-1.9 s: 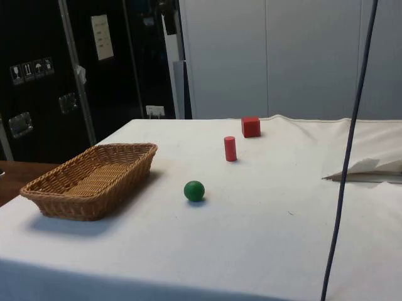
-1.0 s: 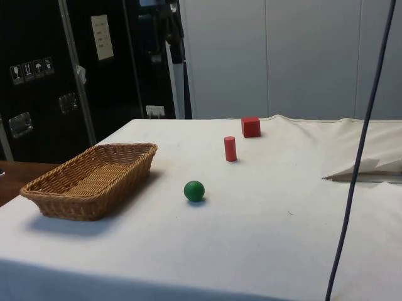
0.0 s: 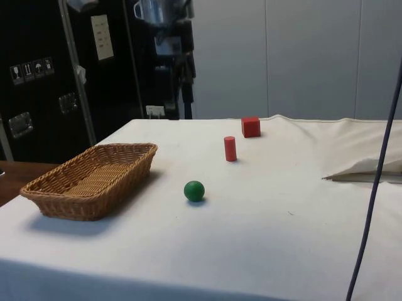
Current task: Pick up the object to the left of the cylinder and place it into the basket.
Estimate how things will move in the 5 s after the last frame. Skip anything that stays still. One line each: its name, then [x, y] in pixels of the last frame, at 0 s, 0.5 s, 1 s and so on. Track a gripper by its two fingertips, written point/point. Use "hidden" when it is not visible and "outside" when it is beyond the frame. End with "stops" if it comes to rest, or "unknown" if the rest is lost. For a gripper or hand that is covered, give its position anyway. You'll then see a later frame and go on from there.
green ball: [194, 191] [194, 191] [194, 191] [194, 191] [194, 191] [194, 191] [194, 191] [194, 191] [192, 188] [191, 184] [182, 167]
black robot gripper: [173, 117]/[188, 100] [178, 139]/[192, 120] [182, 156]/[196, 138] [186, 174]/[200, 156] [188, 189]/[202, 169] [190, 198]/[204, 177] [190, 201]/[204, 179] [190, 201]/[203, 181] [189, 198]/[200, 178] [188, 195]/[196, 176] [178, 177]/[187, 159]

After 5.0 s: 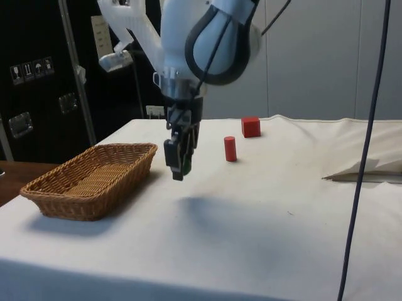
green ball: [182, 167] [168, 151] [156, 138] [135, 133] [122, 139] [116, 152] [109, 165] [109, 170] [109, 175] [121, 174] [121, 174]
black robot gripper: [178, 177]/[187, 159] [164, 162]/[174, 144] [151, 149]/[161, 132] [129, 144]/[141, 127] [116, 150]/[128, 133] [110, 163]/[122, 146] [103, 176]/[115, 159] [99, 179]/[116, 160] [95, 182]/[116, 161] [90, 172]/[112, 153] [87, 156]/[109, 138]

